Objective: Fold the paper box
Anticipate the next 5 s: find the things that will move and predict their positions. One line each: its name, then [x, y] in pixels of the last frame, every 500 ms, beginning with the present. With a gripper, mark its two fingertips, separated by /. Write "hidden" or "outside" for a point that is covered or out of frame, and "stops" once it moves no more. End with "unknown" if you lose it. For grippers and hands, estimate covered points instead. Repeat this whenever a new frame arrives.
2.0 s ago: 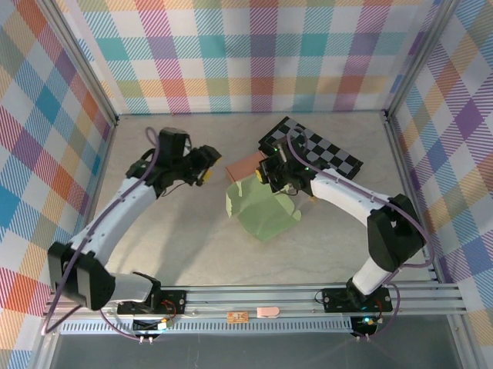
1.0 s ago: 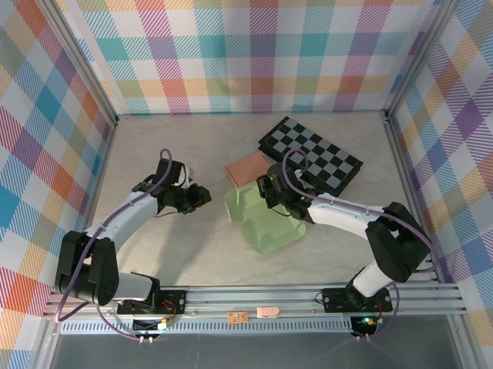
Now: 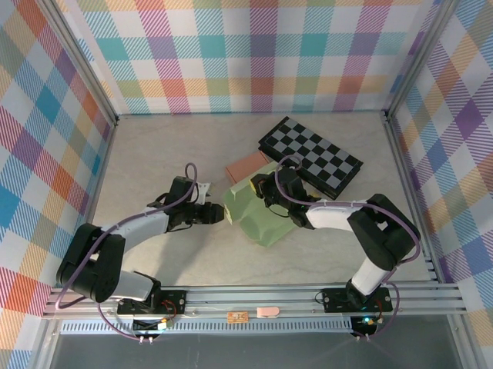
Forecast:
green paper box: [263, 203] [263, 201] [263, 201] [262, 199] [260, 195] [259, 195] [258, 195] [257, 193] [255, 193] [254, 195] [253, 197]
robot's left gripper: [217, 214]/[224, 214] [222, 210]/[230, 211] [225, 209]/[234, 211] [226, 208]/[235, 209] [225, 207]/[235, 207] [225, 206]/[234, 206] [224, 204]/[232, 203] [226, 198]/[231, 197] [225, 196]/[232, 195] [227, 195]/[228, 194] [225, 194]/[225, 194]
robot's right gripper: [251, 180]/[251, 180] [249, 179]/[250, 179] [247, 181]/[247, 182] [247, 181]/[247, 181] [246, 180]/[246, 180] [240, 180]/[240, 180] [239, 179]/[239, 179] [240, 176]/[240, 176] [241, 175]/[241, 176] [242, 175]/[242, 175] [245, 170]/[250, 186]

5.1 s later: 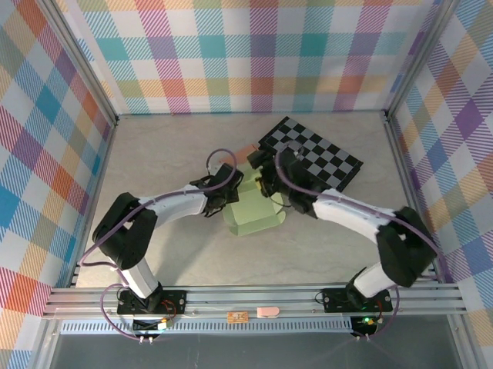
green paper box: [253, 198] [253, 192] [253, 192] [252, 195] [251, 197] [251, 197] [251, 197] [250, 197] [249, 197] [250, 189] [254, 175]
robot's left gripper: [225, 192]/[225, 192] [223, 188]/[224, 188] [221, 195]/[222, 195] [221, 197]/[221, 196] [221, 196]/[222, 196] [221, 195]/[222, 195] [221, 195]/[222, 195] [221, 195]/[222, 195] [221, 194]/[222, 194] [221, 194]/[222, 194] [227, 179]/[228, 179]
robot's right gripper: [249, 158]/[256, 177] [273, 142]/[289, 157] [264, 151]/[277, 158] [255, 150]/[268, 156] [254, 156]/[266, 161] [251, 159]/[256, 163] [260, 157]/[272, 166] [266, 180]/[278, 187] [263, 177]/[273, 181] [252, 178]/[261, 181] [293, 129]/[299, 135]

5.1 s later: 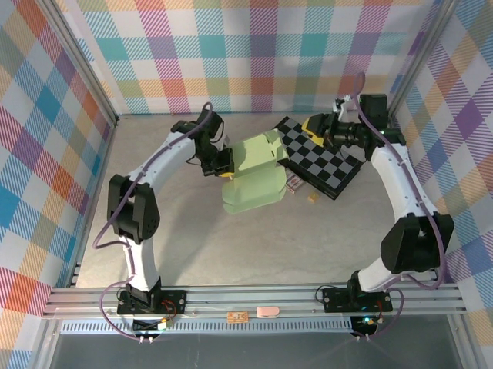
robot's left gripper: [231, 174]/[231, 174] [239, 172]/[239, 172] [239, 171]/[240, 171] [239, 172]/[239, 171] [238, 173]/[238, 173] [239, 175]/[240, 175] stops
robot's right gripper: [301, 128]/[306, 135] [291, 139]/[294, 145] [284, 141]/[287, 145] [274, 146]/[280, 147] [272, 150]/[278, 149] [279, 150]/[280, 150] [279, 147]/[282, 146] [281, 143]/[282, 143] [282, 142]/[284, 142] [284, 141]/[285, 140] [281, 152]/[289, 149]

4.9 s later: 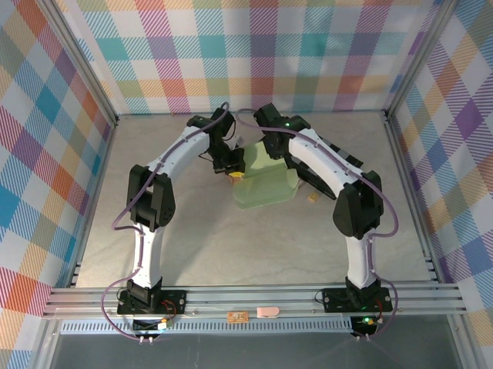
green paper box: [263, 174] [265, 171] [265, 170] [265, 169] [265, 170] [264, 170] [264, 171] [264, 171] [264, 177] [262, 192] [263, 195]
robot's left gripper: [242, 175]/[243, 175] [243, 173]/[244, 173] [244, 172]/[244, 172] [244, 170]/[245, 170] [243, 172]/[243, 172] [242, 173]/[243, 173] [243, 173]/[244, 173] [243, 174]/[243, 174] [243, 180]/[243, 180] [241, 193]/[246, 192] [239, 185]/[244, 184]
robot's right gripper: [280, 150]/[289, 147] [287, 155]/[288, 154] [286, 153]/[292, 151] [287, 149]/[289, 149] [272, 138]/[286, 134] [278, 143]/[284, 141] [282, 141]/[283, 141] [280, 149]/[285, 147] [283, 155]/[284, 155] [285, 175]/[286, 175] [284, 178]/[285, 178]

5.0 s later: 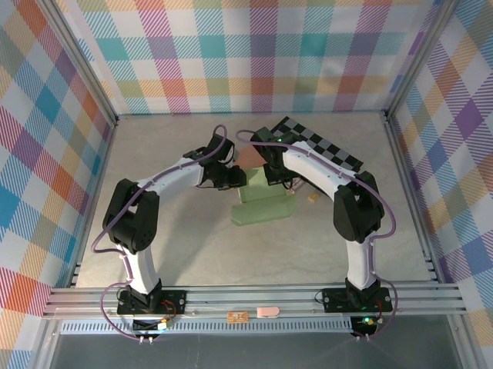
robot's left gripper: [239, 185]/[244, 184] [240, 186]/[241, 186] [234, 186]/[246, 185] [233, 197]/[244, 196] [236, 199]/[243, 199] [236, 197]/[237, 197] [232, 185]/[246, 183] [229, 190]/[242, 188] [234, 196]/[240, 195] [235, 195]/[236, 195] [233, 195]/[234, 195]

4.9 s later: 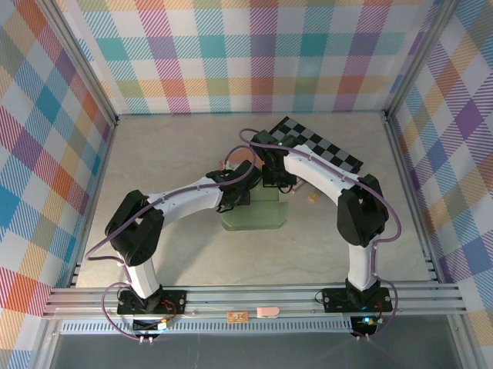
green paper box: [255, 199] [256, 198] [256, 198] [269, 200] [268, 201] [265, 204] [259, 201] [259, 201] [257, 202] [259, 204] [264, 205]
robot's left gripper: [233, 195]/[234, 195] [223, 192]/[236, 192] [220, 184]/[233, 182] [210, 176]/[223, 172] [214, 181]/[226, 177] [211, 182]/[223, 178] [212, 190]/[226, 186] [194, 183]/[205, 177] [183, 181]/[192, 174] [186, 182]/[196, 174] [190, 182]/[200, 175]
robot's right gripper: [280, 183]/[281, 183] [281, 185]/[282, 185] [283, 187]/[284, 187] [293, 218]/[294, 219] [276, 229]/[277, 230] [272, 227]/[274, 234] [272, 210]/[277, 227] [248, 155]/[263, 163] [231, 195]/[241, 195] [234, 188]/[234, 188] [266, 169]/[267, 169]

